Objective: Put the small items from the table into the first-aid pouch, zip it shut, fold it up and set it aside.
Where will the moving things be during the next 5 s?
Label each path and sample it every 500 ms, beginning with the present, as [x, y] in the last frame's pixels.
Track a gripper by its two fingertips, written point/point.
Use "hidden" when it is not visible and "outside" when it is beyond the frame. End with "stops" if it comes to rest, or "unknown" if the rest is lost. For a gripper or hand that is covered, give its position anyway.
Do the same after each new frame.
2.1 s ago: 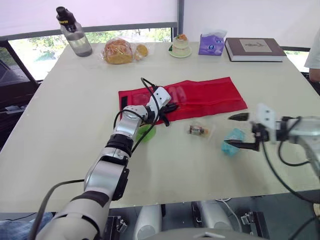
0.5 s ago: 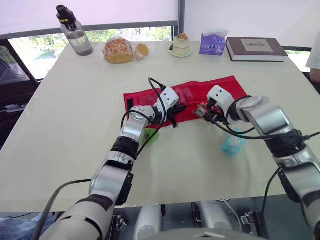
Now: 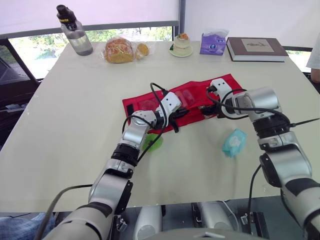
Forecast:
red first-aid pouch: [186, 104] [186, 104] [186, 105] [186, 105] [186, 106] [185, 105] [183, 106] [173, 108] [161, 109] stops
clear-wrapped bandage packet: [193, 101] [193, 102] [193, 103] [192, 103] [190, 102] [186, 100] [184, 100] [175, 101] [163, 103] [165, 100] [166, 100]
green plush ring zipper pull: [151, 143] [152, 145] [153, 147] [153, 147] [153, 147] [153, 148] [153, 149] [134, 142] [114, 138] [115, 133] [117, 132]
left gripper: [189, 110]/[189, 112] [189, 111]/[189, 113] [189, 112]/[189, 114] [189, 113]/[189, 115] [188, 114]/[188, 115] [188, 115]/[188, 116] [185, 115]/[185, 116] [167, 114]/[167, 116] [153, 113]/[153, 115] [154, 104]/[160, 116] [198, 94]/[206, 113]
right gripper: [199, 107]/[200, 111] [207, 110]/[207, 113] [215, 113]/[214, 116] [209, 113]/[207, 115] [202, 109]/[200, 111] [199, 103]/[197, 105] [201, 105]/[200, 107] [223, 113]/[222, 116] [274, 114]/[261, 133] [283, 110]/[268, 130] [283, 110]/[265, 130]

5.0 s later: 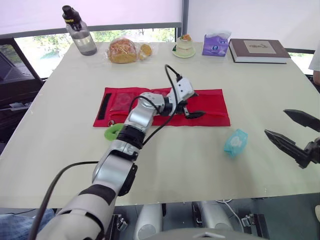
red first-aid pouch: [162, 107] [162, 107] [162, 107] [162, 106] [162, 106] [162, 106] [162, 106] [166, 107] [171, 109] [177, 111] [178, 114]
clear-wrapped bandage packet: [166, 100] [166, 100] [166, 99] [166, 99] [166, 98] [166, 98] [166, 98] [169, 100] [174, 102] [178, 104] [179, 106]
light blue wipes packet: [236, 143] [236, 143] [236, 143] [236, 143] [236, 143] [235, 141] [232, 140] [230, 133] [227, 123] [225, 113] [225, 114]
left gripper: [198, 94]/[206, 113] [199, 103]/[206, 118] [202, 106]/[204, 112] [203, 105]/[204, 107] [204, 104]/[204, 106] [205, 104]/[205, 106] [205, 104]/[205, 105] [208, 106]/[208, 108] [214, 110]/[214, 112] [220, 115]/[220, 116] [223, 110]/[223, 112]
right gripper: [283, 110]/[265, 130] [289, 115]/[268, 133] [285, 118]/[265, 136] [273, 126]/[253, 141] [257, 139]/[237, 147] [246, 142]/[227, 146] [240, 140]/[222, 143] [234, 133]/[220, 137] [229, 123]/[219, 128] [223, 113]/[218, 119] [230, 119]/[218, 124]

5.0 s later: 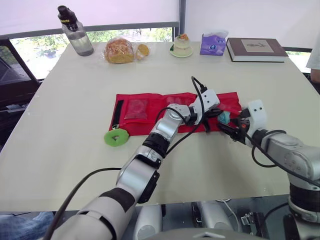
red first-aid pouch: [178, 114] [178, 114] [180, 114] [181, 115] [181, 115] [187, 117] [216, 121] [233, 124] stops
clear-wrapped bandage packet: [179, 106] [179, 106] [182, 106] hidden hidden [190, 109] [216, 114] [231, 116] stops
light blue wipes packet: [225, 114] [226, 115] [226, 106] [226, 106] [227, 106] [233, 108] [262, 113] [278, 115] stops
green plush ring zipper pull: [117, 137] [117, 137] [118, 138] [118, 138] [119, 138] [124, 139] [145, 141] [157, 142] [157, 142] [158, 142] [160, 143]
left gripper: [223, 110]/[223, 112] [223, 111]/[223, 113] [226, 113]/[226, 114] [217, 103]/[221, 116] [200, 95]/[205, 118] [174, 99]/[178, 123] [172, 100]/[176, 124] [165, 103]/[171, 123] [151, 108]/[163, 117] [161, 113]/[168, 120] [172, 119]/[174, 123]
right gripper: [230, 119]/[218, 124] [227, 127]/[224, 129] [227, 112]/[226, 115] [241, 119]/[231, 123] [248, 126]/[235, 129] [249, 130]/[245, 131] [281, 135]/[278, 137] [299, 133]/[285, 140] [270, 123]/[250, 138] [253, 120]/[235, 140] [235, 117]/[221, 141]

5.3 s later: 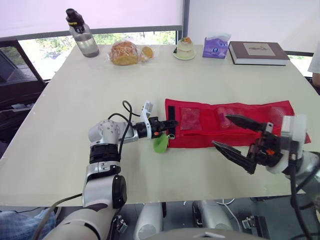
red first-aid pouch: [235, 125] [237, 124] [239, 124] [240, 124] [238, 124] [234, 123] [226, 122] [211, 120] [197, 119] stops
clear-wrapped bandage packet: [232, 118] [233, 117] [235, 116] [236, 116] [234, 116] [231, 116] [223, 115] [211, 113] [198, 112] stops
light blue wipes packet: [278, 116] [279, 116] [281, 116] [282, 117] [280, 115] [276, 113] [268, 112] [255, 110] [242, 108] stops
green plush ring zipper pull: [161, 143] [163, 143] [166, 142] [169, 142] [183, 134] [212, 122] [257, 119] [271, 124] [285, 128] stops
left gripper: [178, 122]/[177, 125] [180, 121]/[179, 123] [182, 119]/[181, 122] [182, 120]/[181, 123] [181, 122]/[180, 124] [178, 123]/[177, 125] [169, 124]/[168, 126] [156, 123]/[155, 125] [142, 122]/[141, 125] [153, 112]/[154, 121] [164, 101]/[168, 118]
right gripper: [225, 116]/[212, 142] [193, 123]/[183, 148] [165, 136]/[162, 162] [169, 140]/[169, 151] [185, 135]/[185, 140] [214, 126]/[212, 129] [259, 123]/[257, 125] [280, 128]/[278, 128] [301, 133]/[298, 131] [288, 130]/[285, 126] [275, 127]/[272, 122]

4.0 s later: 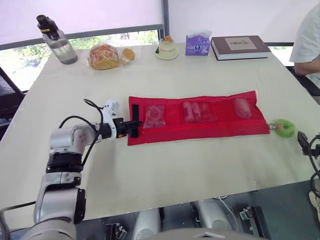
red first-aid pouch: [197, 119] [198, 119] [199, 119] [200, 119] [204, 118] [236, 120] [208, 124] [197, 127] stops
clear-wrapped bandage packet: [198, 112] [199, 112] [200, 112] [201, 112] [202, 111] [225, 118] hidden hidden hidden hidden hidden
light blue wipes packet: [242, 108] [243, 108] [245, 109] [246, 109] [246, 106] [273, 102] hidden hidden hidden hidden hidden
green plush ring zipper pull: [285, 128] [285, 129] [285, 130] [285, 130] [277, 125] [310, 114] [240, 109] [207, 126] [206, 128] [207, 130] [208, 131]
left gripper: [142, 122]/[141, 125] [153, 112]/[154, 121] [164, 101]/[168, 118] [175, 91]/[182, 115] [176, 92]/[182, 116] [171, 86]/[177, 112] [170, 84]/[176, 112] [157, 92]/[166, 112] [152, 105]/[161, 118] [157, 118]/[161, 126] [162, 131]/[162, 134]
right gripper: [301, 133]/[298, 131] [288, 130]/[285, 126] [275, 127]/[272, 122] [262, 124]/[258, 117] [258, 121]/[256, 118] [289, 116]/[287, 113] [234, 122]/[233, 126] [229, 127]/[222, 144] [240, 119]/[230, 142] [245, 112]/[235, 137] [250, 105]/[240, 132]

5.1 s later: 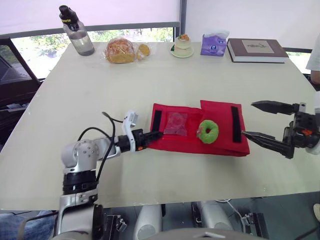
red first-aid pouch: [199, 129] [184, 131] [168, 134] [180, 131] [193, 128] [194, 125] [196, 123] [199, 127] [201, 130] stops
green plush ring zipper pull: [208, 131] [193, 135] [178, 139] [184, 139] [189, 140] [195, 136] [200, 134] [198, 138] [198, 142] hidden hidden
left gripper: [163, 134]/[162, 136] [149, 136]/[147, 139] [134, 139]/[133, 141] [161, 130]/[160, 132] [187, 121]/[186, 122] [187, 109]/[186, 112] [190, 102]/[188, 104] [200, 113]/[198, 115] [202, 121]/[201, 122] [206, 127]/[205, 130] [208, 135]/[206, 138]
right gripper: [251, 104]/[241, 131] [232, 106]/[223, 130] [213, 107]/[205, 128] [202, 114]/[198, 127] [190, 121]/[190, 125] [192, 120]/[192, 123] [194, 119]/[194, 122] [194, 120]/[194, 123] [220, 115]/[220, 116] [264, 118]/[258, 135] [268, 119]/[261, 138]

